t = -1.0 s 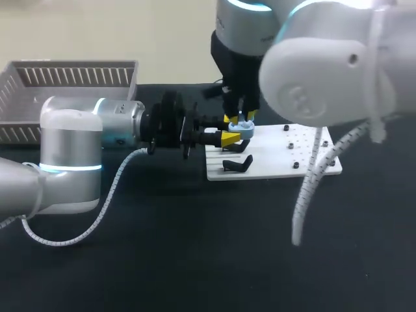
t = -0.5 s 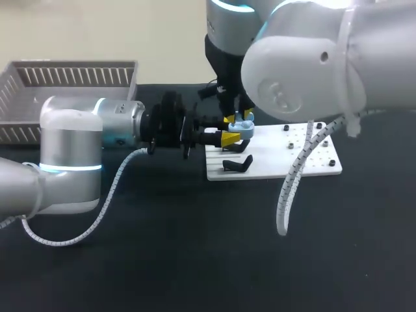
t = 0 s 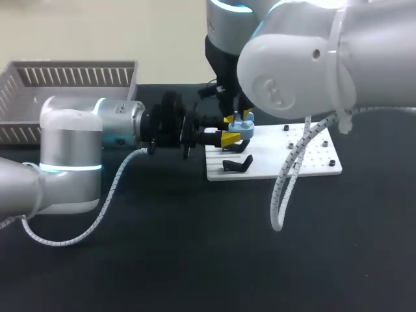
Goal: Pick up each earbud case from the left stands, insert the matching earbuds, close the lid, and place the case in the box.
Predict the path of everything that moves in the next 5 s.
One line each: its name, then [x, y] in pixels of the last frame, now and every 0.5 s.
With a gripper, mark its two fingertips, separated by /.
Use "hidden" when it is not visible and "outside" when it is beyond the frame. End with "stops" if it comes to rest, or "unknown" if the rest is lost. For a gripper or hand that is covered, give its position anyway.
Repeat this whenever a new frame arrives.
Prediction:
robot's right gripper: [233, 120]/[241, 117] [234, 121]/[242, 118] [232, 122]/[240, 120] [223, 123]/[240, 117] [224, 103]/[268, 96] [241, 90]/[285, 90] [249, 102]/[290, 102] [246, 112]/[287, 110] [244, 119]/[286, 116] [244, 103]/[287, 97] [262, 123]/[302, 112]

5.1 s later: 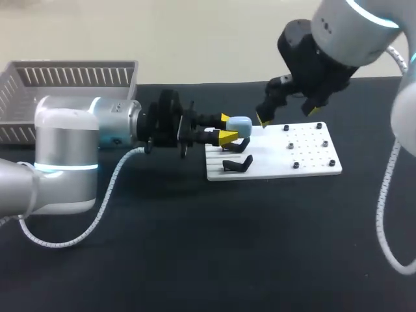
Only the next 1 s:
light blue earbud case: [239, 127] [194, 106] [120, 84]
robot's left gripper: [238, 125]/[237, 136] [192, 104]/[193, 115] [111, 82]/[116, 92]

